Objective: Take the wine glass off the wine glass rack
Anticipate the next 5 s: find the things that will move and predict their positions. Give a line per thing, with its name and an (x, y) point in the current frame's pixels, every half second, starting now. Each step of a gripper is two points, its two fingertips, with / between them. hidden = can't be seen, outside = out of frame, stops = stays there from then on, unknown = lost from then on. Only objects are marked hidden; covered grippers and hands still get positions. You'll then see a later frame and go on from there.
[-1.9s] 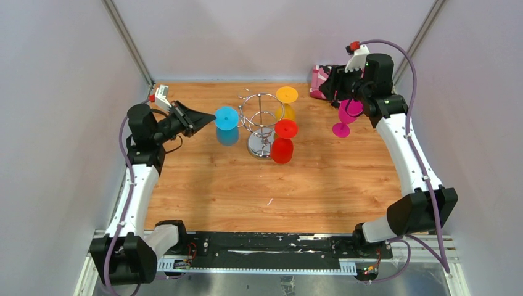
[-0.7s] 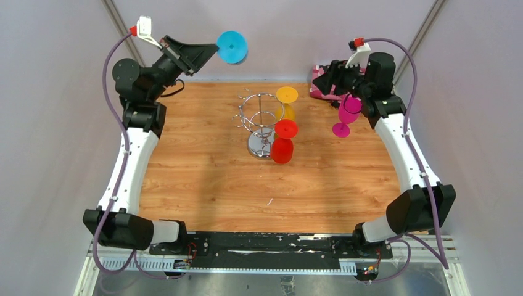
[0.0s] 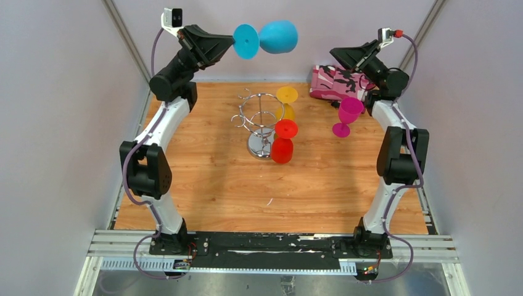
blue wine glass: (267, 39) (268, 42) (268, 43) (274, 46) (279, 49) (301, 56) (325, 62) (330, 61) (326, 73) (322, 93) (320, 107)
robot's left gripper: (233, 38)/(233, 38) (234, 40)/(234, 40) (236, 41)/(235, 41) (239, 43)/(239, 43) (240, 44)/(236, 44) (236, 46)/(236, 46) (233, 46)/(233, 45) (214, 81)/(214, 81) (199, 86)/(199, 86) (204, 89)/(204, 88) (206, 89)/(206, 89)
robot's right gripper: (333, 48)/(330, 50) (306, 42)/(299, 39) (293, 41)/(285, 40) (284, 45)/(279, 44) (284, 46)/(284, 46) (304, 61)/(303, 61) (323, 64)/(323, 64) (329, 62)/(329, 62) (322, 70)/(322, 70) (314, 92)/(314, 92) (310, 107)/(311, 107)

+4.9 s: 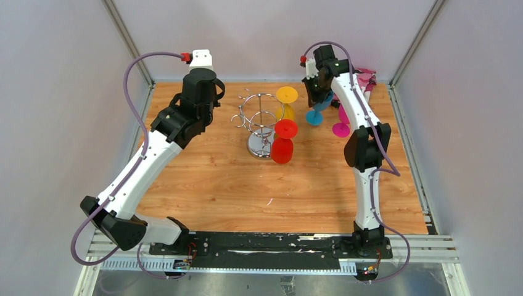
yellow wine glass: (286, 105) (286, 105) (286, 105) (286, 105) (286, 105) (286, 105) (285, 105) (280, 101) (283, 96) (297, 90) (304, 87)
robot's right gripper: (311, 106)/(311, 106) (312, 111)/(312, 111) (311, 113)/(314, 112) (309, 113)/(316, 110) (313, 95)/(320, 92) (300, 87)/(306, 86) (291, 100)/(298, 101) (288, 95)/(294, 97) (291, 95)/(297, 97) (291, 99)/(297, 102) (292, 109)/(300, 111)

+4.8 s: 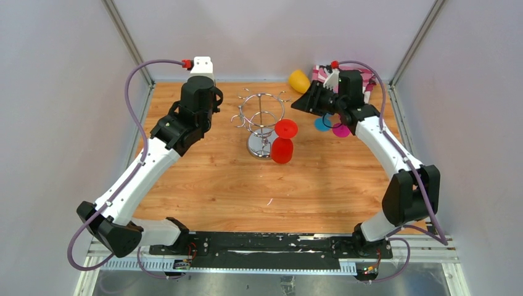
red wine glass: (284, 141) (284, 141) (284, 140) (287, 139) (292, 141) (303, 129) (306, 87) (291, 48) (279, 47) (275, 51) (259, 61)
robot's left gripper: (206, 93)/(206, 93) (209, 94)/(209, 94) (209, 94)/(210, 94) (209, 94)/(209, 94) (209, 94)/(209, 94) (216, 94)/(217, 94) (244, 78)/(247, 78) (251, 63)/(250, 63) (251, 62)/(247, 64) (250, 62)/(246, 64) (243, 65)/(240, 67)
robot's right gripper: (292, 105)/(299, 107) (290, 121)/(297, 122) (291, 124)/(291, 125) (291, 127)/(291, 127) (298, 125)/(298, 125) (315, 121)/(315, 121) (322, 79)/(322, 79) (311, 39)/(311, 39) (308, 36)/(308, 36) (304, 40)/(304, 40) (287, 50)/(287, 50)

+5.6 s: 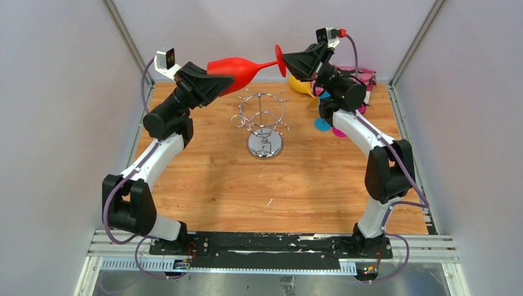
red wine glass: (240, 72) (218, 69) (201, 89) (194, 103) (199, 109) (202, 111) stops
robot's left gripper: (233, 76)/(233, 76) (209, 34)/(209, 34) (187, 48)/(187, 47) (201, 100)/(201, 100) (208, 107)/(209, 107) (210, 108)/(210, 108) (207, 108)/(214, 107) (208, 99)/(217, 98) (204, 68)/(217, 68) (210, 76)/(223, 77) (212, 80)/(225, 81)
robot's right gripper: (282, 55)/(281, 55) (301, 54)/(290, 58) (298, 65)/(297, 68) (298, 74)/(303, 75) (297, 76)/(303, 78) (296, 77)/(302, 79) (295, 78)/(301, 80) (292, 71)/(299, 73) (283, 70)/(296, 69) (286, 87)/(300, 84) (304, 89)/(320, 83)

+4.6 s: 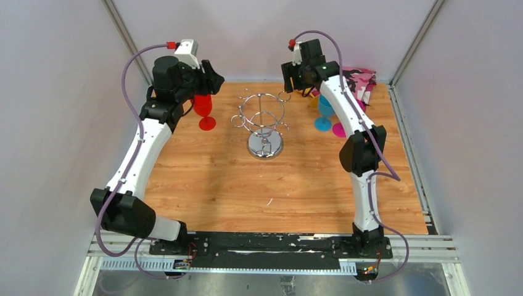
blue wine glass: (327, 111) (327, 112) (327, 113) (327, 113) (327, 113) (327, 108) (327, 99) hidden (397, 107) (384, 120) (380, 125)
robot's left gripper: (211, 77)/(224, 78) (212, 80)/(225, 81) (212, 82)/(225, 83) (212, 82)/(225, 83) (212, 82)/(225, 83) (212, 83)/(225, 83) (212, 86)/(223, 86) (212, 85)/(223, 85) (213, 85)/(223, 85) (218, 86)/(227, 87) (220, 87)/(229, 87)
robot's right gripper: (286, 89)/(301, 85) (306, 89)/(323, 83) (310, 104)/(324, 99) (315, 109)/(327, 105) (315, 106)/(321, 105) (318, 105)/(318, 105) (317, 98)/(317, 98) (349, 59)/(349, 59) (400, 83)/(400, 83) (379, 108)/(379, 108) (374, 113)/(374, 113)

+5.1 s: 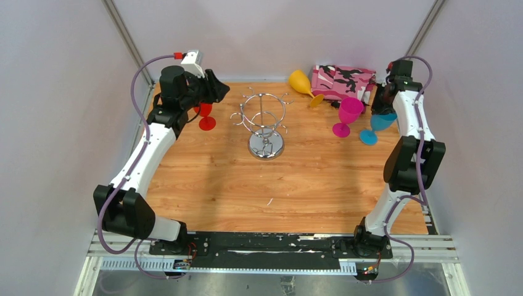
robot's right gripper: (373, 113)/(373, 113) (365, 112)/(368, 113) (362, 111)/(371, 112) (357, 86)/(368, 86) (298, 86)/(307, 83) (300, 98)/(309, 95) (302, 107)/(312, 104) (308, 103)/(318, 100) (311, 104)/(319, 102) (313, 106)/(318, 104) (312, 98)/(319, 96)

